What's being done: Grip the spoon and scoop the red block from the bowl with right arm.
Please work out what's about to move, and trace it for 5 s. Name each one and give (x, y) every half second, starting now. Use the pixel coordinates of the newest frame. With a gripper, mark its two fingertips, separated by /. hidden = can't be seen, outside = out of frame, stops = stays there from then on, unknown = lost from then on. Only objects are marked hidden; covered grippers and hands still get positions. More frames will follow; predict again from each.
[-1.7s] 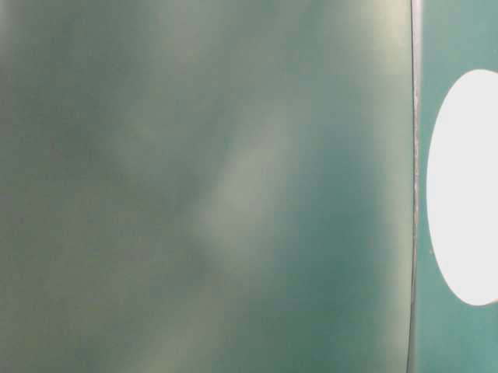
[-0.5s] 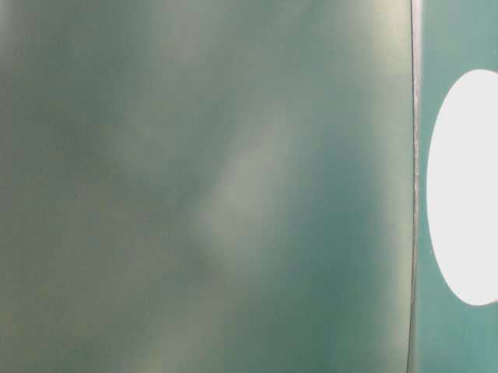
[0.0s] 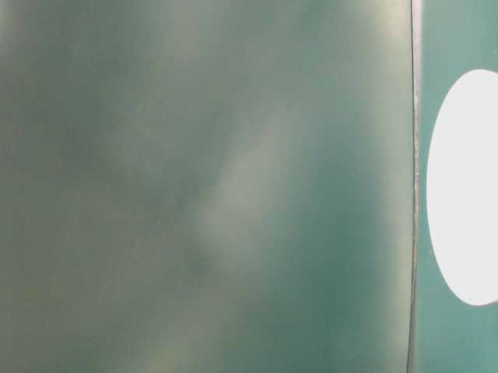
red plastic spoon: hidden hidden (430, 48) (343, 104) (380, 126) (420, 116) (444, 107) (464, 104) (472, 128) (465, 166) (444, 148)
black robot gripper: outside outside outside (294, 56)/(303, 52) (342, 85)/(350, 78) (377, 89)/(380, 83) (402, 87)/(404, 82) (427, 88)/(429, 83) (440, 113)/(442, 109) (430, 149)/(432, 144) (401, 131)/(403, 126)

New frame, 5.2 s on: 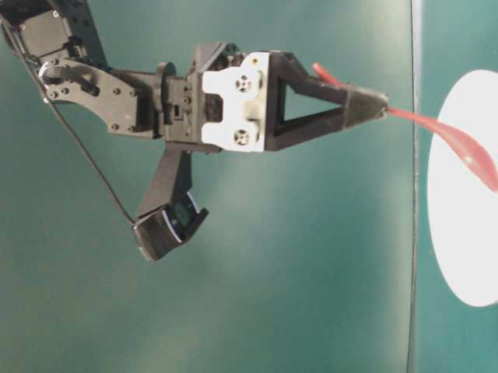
red plastic spoon: (432, 127) (460, 98) (463, 156) (455, 191) (429, 207) (424, 203) (395, 184) (380, 141) (357, 127) (309, 142) (273, 152)
small red-orange block: hidden hidden (496, 254) (493, 261) (466, 277) (453, 274) (402, 240) (382, 195) (358, 180) (309, 194) (273, 204)
black robot gripper: (385, 110)/(387, 105) (427, 85)/(428, 81) (430, 139)/(432, 134) (419, 171)/(422, 165) (393, 184)/(397, 178) (388, 174)/(392, 168) (369, 146)/(374, 140) (359, 98)/(364, 94) (336, 81)/(342, 78) (288, 96)/(294, 92) (251, 106)/(257, 103)

